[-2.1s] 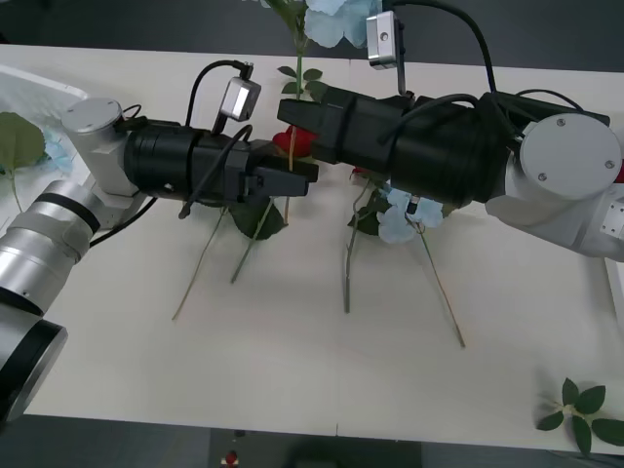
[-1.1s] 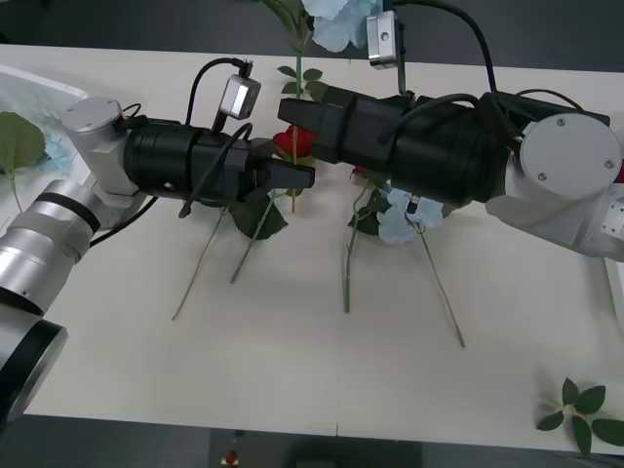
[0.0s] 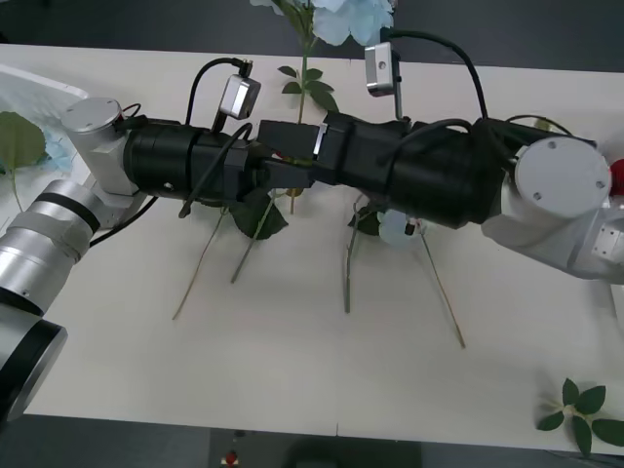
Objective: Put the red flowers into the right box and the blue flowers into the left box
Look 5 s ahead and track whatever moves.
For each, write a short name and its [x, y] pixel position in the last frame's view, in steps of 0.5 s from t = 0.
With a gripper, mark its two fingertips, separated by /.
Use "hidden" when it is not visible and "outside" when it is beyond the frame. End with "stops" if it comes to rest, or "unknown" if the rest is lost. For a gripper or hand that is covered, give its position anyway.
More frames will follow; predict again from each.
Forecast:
blue hydrangea: [314, 68] [268, 54] [169, 51] [70, 47] hidden hidden hidden hidden [23, 112] stops
blue hydrangea: [417, 229] [417, 229] [417, 229] [417, 229] [417, 229] [417, 229] [417, 229] [420, 228] [475, 155] [485, 71] [399, 68]
left gripper: [313, 179]/[315, 175] [269, 150]/[271, 146] [163, 128]/[165, 125] [57, 107]/[59, 103] outside outside outside outside outside outside outside
right gripper: [259, 132]/[294, 139] [394, 74]/[431, 97] [406, 153]/[439, 166] [418, 231]/[448, 234] [411, 257]/[443, 254] [405, 269]/[442, 260] [418, 262]/[438, 257] [428, 256]/[434, 255] [476, 183]/[481, 184] [465, 94]/[468, 98] [365, 58]/[368, 64]

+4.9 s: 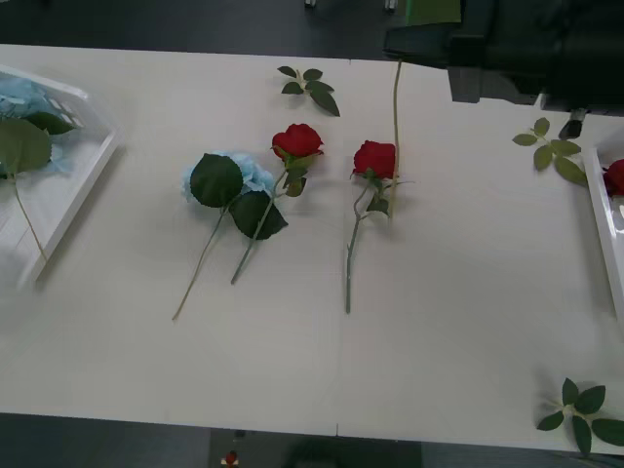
blue hydrangea: [414, 63] [321, 73] [248, 66] [245, 65] [243, 64] [243, 63] [243, 63] [249, 63] [254, 63] [249, 63] [237, 61]
left gripper: outside outside [53, 74]/[76, 99] [105, 88]/[135, 110] [156, 102]/[194, 122] [213, 119]/[248, 139] [223, 126]/[258, 141] [236, 131]/[249, 137] [243, 134]/[245, 135] [236, 130]/[238, 131] [224, 123]/[226, 125]
right gripper: [383, 42]/[386, 48] [282, 81]/[284, 85] [211, 65]/[213, 69] [208, 64]/[210, 68] [206, 63]/[208, 67] [206, 62]/[208, 66] [206, 62]/[208, 66] [208, 62]/[210, 66] [203, 56]/[220, 72] [236, 44]/[267, 76] [299, 31]/[338, 75]

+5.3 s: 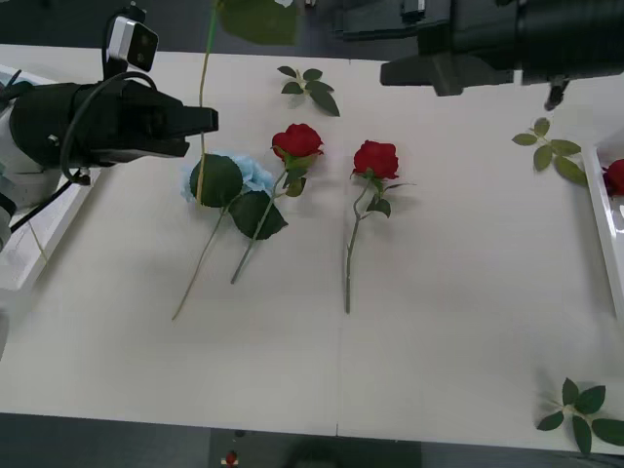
blue hydrangea: [230, 60] [152, 56] [54, 58] hidden hidden hidden [12, 99] stops
red rose: [371, 200] [371, 200] [371, 200] [371, 200] [371, 200] [371, 200] [438, 169] [617, 95] hidden hidden hidden
left gripper: [216, 119]/[218, 121] [137, 100]/[140, 102] [28, 105]/[30, 108] outside outside outside outside outside outside [50, 150]/[43, 162] [95, 150]/[83, 157]
right gripper: [336, 23]/[380, 74] [451, 170]/[500, 163] [364, 228]/[405, 224] [347, 221]/[389, 222] [337, 215]/[374, 219] [356, 216]/[361, 217] [427, 181]/[432, 182] outside outside outside outside

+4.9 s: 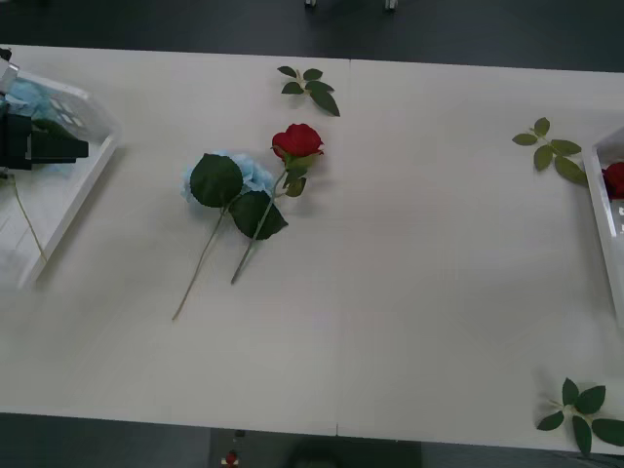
blue hydrangea: [230, 210] [230, 210] [230, 210] [230, 210] [230, 210] [230, 210] [230, 210] [228, 210] [216, 203] [196, 192] [120, 155]
left gripper: [88, 149]/[76, 157] [124, 155]/[111, 158] [154, 167]/[140, 166] [177, 190]/[162, 186] [200, 212]/[183, 206] [218, 222]/[201, 215] [227, 222]/[212, 216] [220, 217]/[217, 216] [210, 210]/[208, 208] [192, 199]/[190, 197] [111, 168]/[109, 165]

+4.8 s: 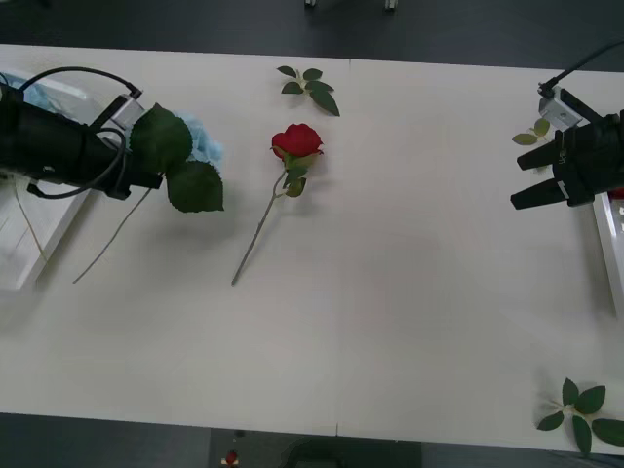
blue hydrangea: [166, 175] [51, 125] hidden hidden hidden hidden hidden [12, 161] stops
left gripper: [161, 182]/[159, 179] [35, 146]/[34, 143] outside outside outside outside outside [14, 182]/[1, 180] outside outside [19, 103]/[14, 119]

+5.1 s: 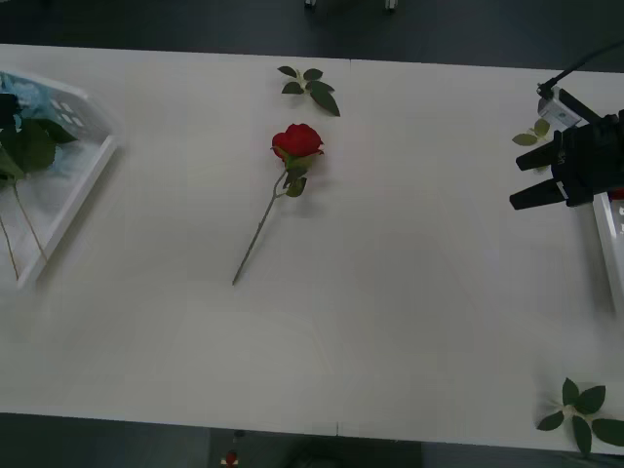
red rose: [286, 180] [286, 180] [286, 180] [286, 180] [286, 180] [286, 180] [284, 180] [288, 182] [283, 176] [238, 150] [156, 106]
left gripper: [19, 103]/[14, 119] [166, 133]/[151, 135] [248, 163]/[229, 159] [278, 179]/[254, 171] [297, 188]/[267, 177] [304, 193]/[271, 179] [291, 186]/[276, 179] [284, 182]/[280, 179] [279, 175]/[275, 173] [239, 150]/[235, 147] [167, 108]/[164, 105]

